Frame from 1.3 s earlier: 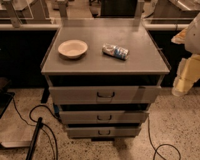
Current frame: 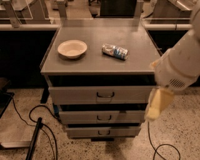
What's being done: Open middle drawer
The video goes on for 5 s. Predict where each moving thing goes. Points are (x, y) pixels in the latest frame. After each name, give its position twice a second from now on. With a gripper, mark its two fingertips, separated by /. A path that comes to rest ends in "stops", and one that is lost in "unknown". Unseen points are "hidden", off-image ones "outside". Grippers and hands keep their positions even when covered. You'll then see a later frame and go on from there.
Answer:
robot gripper with yellow fingers: (151, 66)/(149, 119) (146, 77)/(145, 128) (141, 89)/(140, 137) (137, 101)/(135, 146) (136, 112)/(132, 151) (135, 113)/(132, 151) (130, 117)/(125, 152) (125, 121)/(119, 153) (127, 119)/(120, 152) (128, 115)/(120, 146) (130, 113)/(121, 141)

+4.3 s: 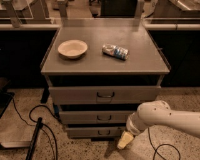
grey drawer with black handle: (104, 114) (104, 114) (104, 114) (104, 114) (104, 114) (104, 114) (104, 114) (104, 117) (104, 120) (104, 122) (104, 124)
robot gripper with yellow fingers: (127, 116)/(120, 148) (130, 114)/(121, 143) (129, 113)/(119, 140) (127, 112)/(117, 138) (126, 109)/(116, 134) (125, 109)/(115, 134) (124, 108)/(115, 134) (125, 113)/(116, 139) (127, 117)/(118, 143) (129, 121)/(119, 147) (130, 123)/(120, 150)

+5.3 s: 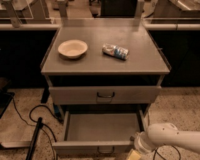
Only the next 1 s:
grey drawer with black handle: (104, 132) (104, 134) (104, 138)
robot gripper with yellow fingers: (137, 137)/(127, 159) (138, 140)/(128, 159) (141, 147)/(131, 159)

